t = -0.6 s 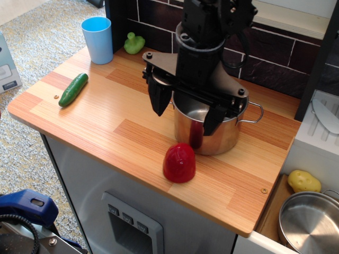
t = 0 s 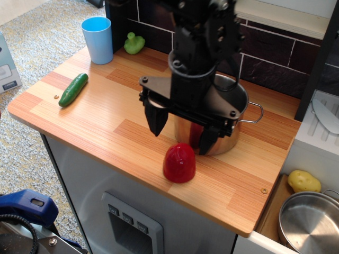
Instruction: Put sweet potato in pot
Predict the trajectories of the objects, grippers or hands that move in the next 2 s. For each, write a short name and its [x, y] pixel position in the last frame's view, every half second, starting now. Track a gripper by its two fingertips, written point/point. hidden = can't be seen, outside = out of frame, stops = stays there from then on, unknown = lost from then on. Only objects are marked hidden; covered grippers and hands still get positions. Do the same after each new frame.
red toy sweet potato: [179, 163] [179, 163] [186, 167] [186, 168] [188, 113]
black robot gripper: [157, 136]/[202, 155] [162, 151]/[205, 167] [167, 171]/[204, 182] [167, 172]/[204, 183] [166, 114]/[207, 132]

